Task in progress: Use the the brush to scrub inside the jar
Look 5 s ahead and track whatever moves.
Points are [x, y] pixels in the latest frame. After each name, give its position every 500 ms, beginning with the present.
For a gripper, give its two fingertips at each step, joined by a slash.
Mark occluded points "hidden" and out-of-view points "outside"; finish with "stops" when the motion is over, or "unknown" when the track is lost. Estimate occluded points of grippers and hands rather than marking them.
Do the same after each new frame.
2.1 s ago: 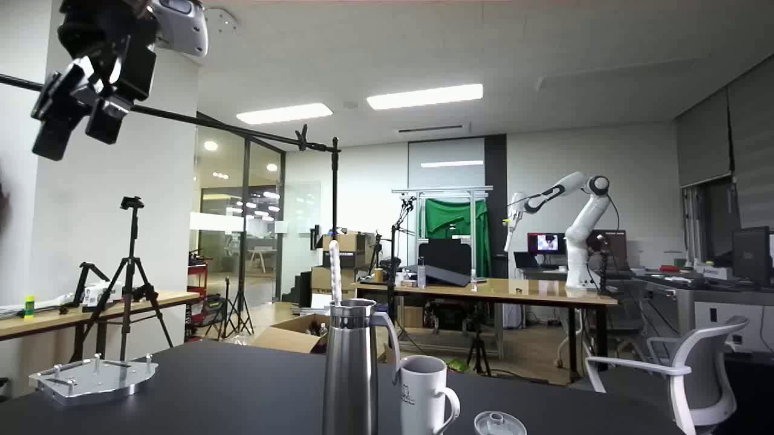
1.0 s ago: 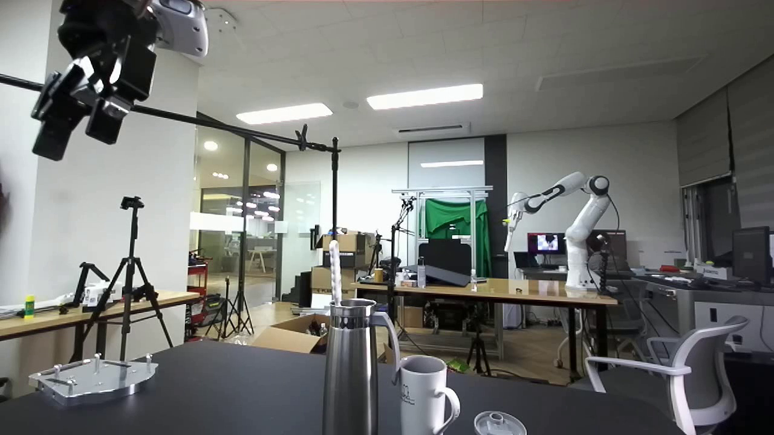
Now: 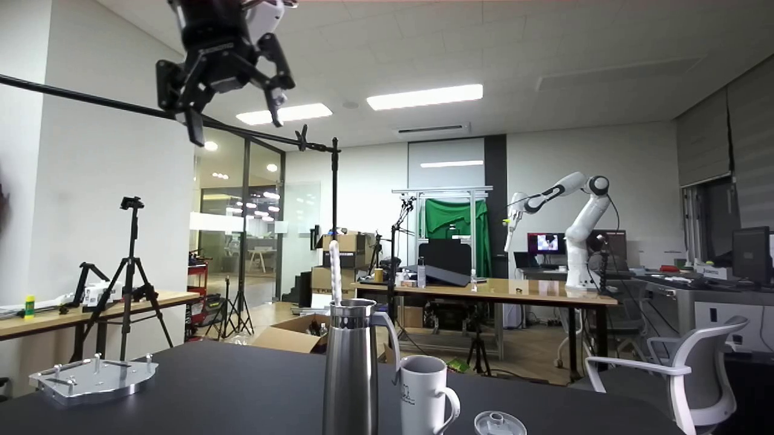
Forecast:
white bottle brush: [341, 341] [341, 341] [341, 341] [341, 341] [341, 341] [341, 341] [341, 341] [341, 341] [341, 341] [341, 341] [340, 324]
gripper: [278, 124]/[205, 142] [361, 139]/[296, 136] [360, 155]/[301, 143] [364, 161]/[309, 152] [361, 209]/[316, 207] [370, 240]/[322, 240] [372, 251]/[318, 256] [362, 261]/[309, 266] [358, 261]/[312, 262] [347, 266]/[315, 266] [336, 264]/[328, 264]

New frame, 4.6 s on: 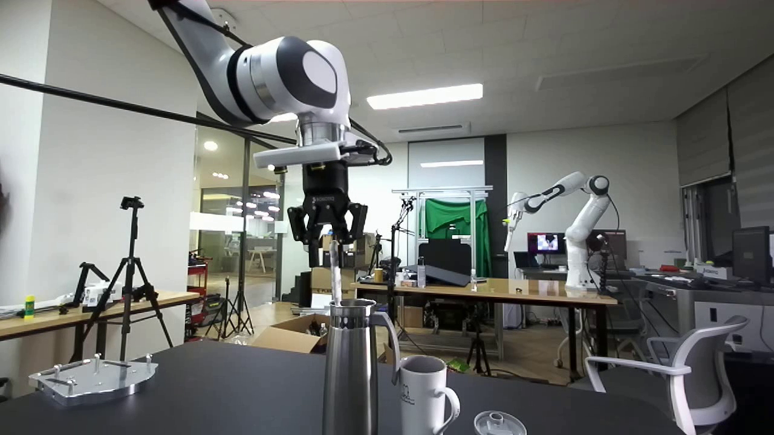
white bottle brush: [341, 341] [339, 320] [337, 300] [336, 280] [337, 259] [335, 253] [327, 276] [320, 287] [319, 255] [314, 281] [308, 308]
stainless steel jug: [354, 372] [354, 372] [353, 372] [352, 372] [347, 372] [339, 372] [321, 373] [307, 373] stops
gripper: [344, 267]/[315, 267] [337, 262]/[331, 262] [334, 256]/[327, 256] [334, 214]/[326, 214] [340, 184]/[333, 183] [344, 197]/[337, 196] [349, 238]/[342, 237] [342, 232]/[335, 230] [332, 185]/[325, 183] [330, 202]/[324, 201] [326, 246]/[320, 244]

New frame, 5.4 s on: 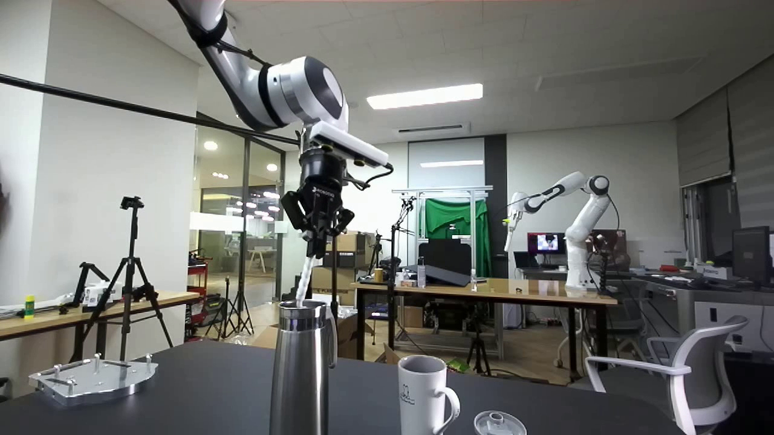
white bottle brush: [299, 326] [299, 275] [298, 289] [298, 307] [293, 291] [288, 272] [281, 304] [280, 298] [274, 306] [267, 316] [260, 326]
stainless steel jug: [301, 373] [301, 373] [299, 373] [296, 373] [290, 374] [283, 374] [275, 375] stops
gripper: [319, 258]/[313, 257] [312, 209]/[306, 207] [306, 204]/[299, 203] [315, 240]/[308, 238] [318, 202]/[312, 200] [298, 198]/[292, 197] [297, 245]/[291, 243] [302, 238]/[295, 236] [291, 187]/[285, 185] [272, 229]/[266, 227] [280, 258]/[273, 257]

